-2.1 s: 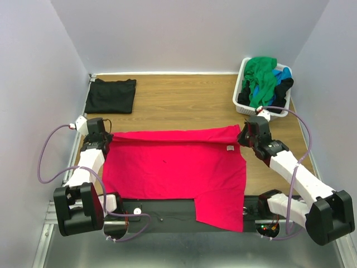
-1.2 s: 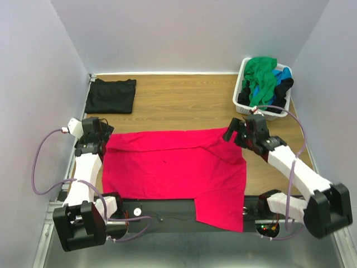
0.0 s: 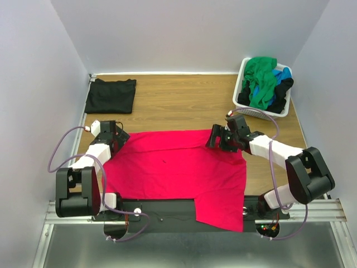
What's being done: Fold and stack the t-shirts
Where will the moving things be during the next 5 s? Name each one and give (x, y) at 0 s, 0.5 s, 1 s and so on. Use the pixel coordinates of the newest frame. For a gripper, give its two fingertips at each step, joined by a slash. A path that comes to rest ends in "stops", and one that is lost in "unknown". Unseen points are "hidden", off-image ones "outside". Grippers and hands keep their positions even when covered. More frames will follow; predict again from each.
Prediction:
left gripper: (130, 137)/(114, 155) (129, 138)/(113, 156) (129, 138)/(113, 156) (129, 139)/(113, 157) (129, 139)/(113, 157) (129, 139)/(113, 157) (129, 139)/(113, 157) (129, 139)/(113, 157) (129, 135)/(113, 152) (129, 128)/(114, 146) (132, 124)/(117, 140)
right gripper: (208, 147)/(222, 150) (199, 157)/(215, 159) (198, 140)/(211, 142) (206, 143)/(215, 145) (213, 147)/(218, 149) (214, 152)/(219, 155) (207, 156)/(215, 160) (194, 154)/(209, 161) (203, 142)/(215, 146) (213, 133)/(224, 137) (218, 127)/(229, 131)

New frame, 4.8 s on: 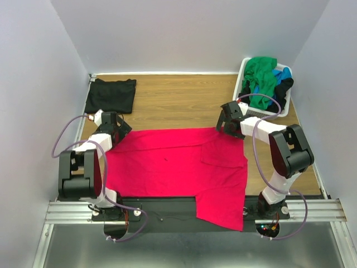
red t-shirt: (182, 167) (183, 158) (183, 155) stops
left gripper: (132, 129)/(116, 146) (133, 117)/(118, 133) (130, 109)/(115, 125) (123, 131)/(110, 149) (116, 154)/(108, 175) (118, 153)/(110, 176) (119, 153)/(112, 173) (119, 154)/(115, 168) (118, 159)/(115, 167) (117, 163)/(115, 167) (117, 163)/(115, 167)
right gripper: (218, 130)/(228, 134) (219, 123)/(229, 127) (221, 120)/(232, 124) (210, 149)/(223, 152) (205, 179)/(218, 180) (206, 181)/(219, 181) (207, 178)/(220, 178) (207, 179)/(220, 178) (208, 196)/(220, 191) (213, 214)/(222, 206) (216, 204)/(219, 203)

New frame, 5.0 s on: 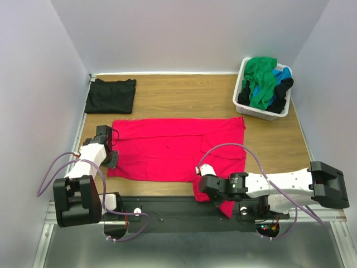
red t-shirt: (182, 155) (181, 151) (178, 147) (178, 141) stops
left gripper: (117, 164)/(115, 167) (115, 160)/(114, 164) (116, 155)/(114, 159) (116, 146)/(114, 150) (117, 138)/(115, 142) (118, 134)/(115, 140) (120, 115)/(109, 138) (120, 136)/(106, 163) (118, 142)/(108, 162) (114, 148)/(111, 155) (112, 152)/(109, 156)
right gripper: (216, 205)/(219, 204) (213, 188)/(215, 186) (210, 160)/(213, 159) (214, 141)/(217, 140) (215, 131)/(218, 130) (214, 126)/(217, 125) (209, 123)/(215, 121) (208, 130)/(218, 127) (208, 138)/(215, 136) (212, 137)/(215, 136) (214, 134)/(217, 133)

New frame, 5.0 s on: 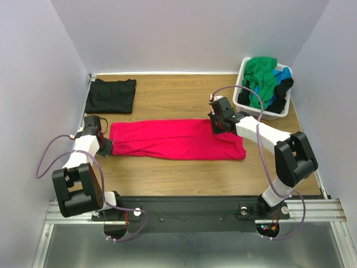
left gripper: (112, 152)/(109, 156) (112, 154)/(110, 158) (114, 155)/(112, 160) (116, 154)/(112, 160) (115, 155)/(112, 160) (111, 157)/(108, 162) (109, 160)/(106, 165) (108, 150)/(105, 154) (108, 145)/(105, 150) (109, 139)/(103, 150) (112, 128)/(101, 151)
right gripper: (214, 133)/(218, 133) (215, 134)/(218, 133) (215, 134)/(218, 133) (215, 134)/(218, 133) (215, 134)/(218, 133) (219, 135)/(222, 135) (225, 135)/(228, 134) (222, 131)/(226, 131) (221, 127)/(225, 126) (219, 123)/(223, 123) (213, 122)/(221, 120)

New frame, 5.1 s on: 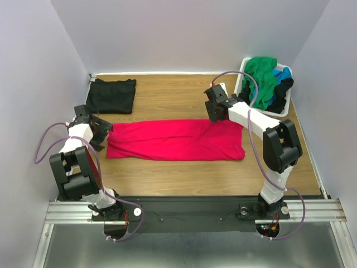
red t-shirt: (177, 140) (177, 140) (177, 140) (177, 140) (176, 140) (176, 140) (176, 140) (175, 134) (176, 139) (176, 147) (176, 147)
left gripper: (113, 126)/(100, 151) (131, 112)/(112, 135) (134, 128)/(114, 149) (129, 126)/(111, 147) (127, 124)/(109, 145) (126, 111)/(108, 132) (134, 123)/(114, 142) (148, 139)/(126, 156) (173, 163)/(151, 177) (200, 188)/(178, 200) (185, 176)/(162, 190)
right gripper: (211, 122)/(221, 120) (215, 131)/(227, 130) (216, 142)/(229, 142) (217, 145)/(229, 144) (217, 146)/(230, 145) (217, 140)/(229, 141) (212, 139)/(224, 140) (199, 125)/(211, 124) (184, 112)/(195, 111) (168, 103)/(181, 102) (170, 119)/(182, 117)

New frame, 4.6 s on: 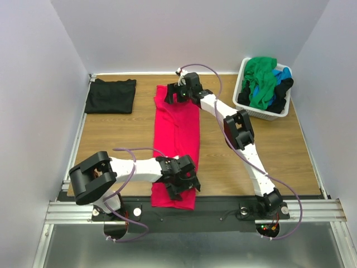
red t-shirt: (176, 147) (176, 147) (176, 147) (175, 147) (174, 141) (172, 132) (175, 129) (176, 128) (176, 127) (176, 128) (177, 131)
left gripper: (200, 188)/(178, 200) (183, 174)/(160, 189) (165, 160)/(141, 178) (158, 155)/(133, 174) (157, 158)/(132, 176) (155, 159)/(132, 176) (153, 161)/(132, 178) (150, 165)/(136, 176) (149, 169)/(141, 175) (150, 170)/(144, 175) (152, 175)/(149, 178)
right gripper: (168, 103)/(180, 102) (170, 121)/(183, 120) (173, 140)/(185, 137) (169, 145)/(181, 143) (162, 135)/(174, 134) (163, 124)/(175, 123) (170, 120)/(181, 118) (173, 153)/(184, 149) (173, 184)/(184, 180) (179, 186)/(185, 184) (186, 191)/(189, 190)

